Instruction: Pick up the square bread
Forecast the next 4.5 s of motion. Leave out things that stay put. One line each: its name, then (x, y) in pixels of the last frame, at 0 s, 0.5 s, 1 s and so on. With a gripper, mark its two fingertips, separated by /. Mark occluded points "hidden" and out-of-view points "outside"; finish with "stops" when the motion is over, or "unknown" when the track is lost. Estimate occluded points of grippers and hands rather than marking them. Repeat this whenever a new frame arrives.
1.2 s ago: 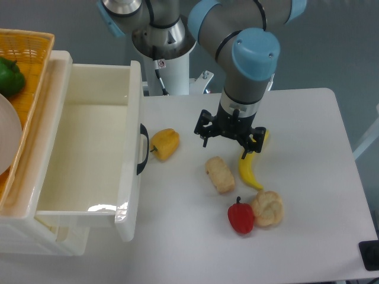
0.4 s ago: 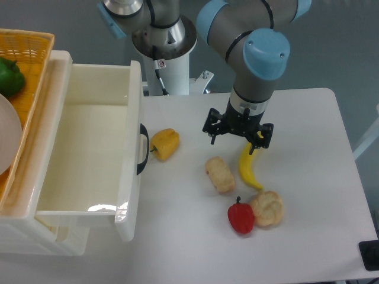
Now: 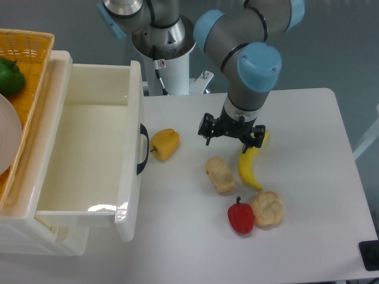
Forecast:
square bread: (220, 175) (220, 175) (220, 175) (220, 175) (220, 175) (220, 175) (220, 175) (221, 176) (229, 178) (235, 170)
gripper: (241, 149)/(208, 141) (241, 156)/(209, 156) (247, 161)/(217, 166) (247, 169)/(218, 177) (239, 176)/(210, 183) (237, 175)/(208, 182) (234, 174)/(209, 180) (224, 180)/(223, 180) (231, 184)/(231, 184) (237, 173)/(237, 173)

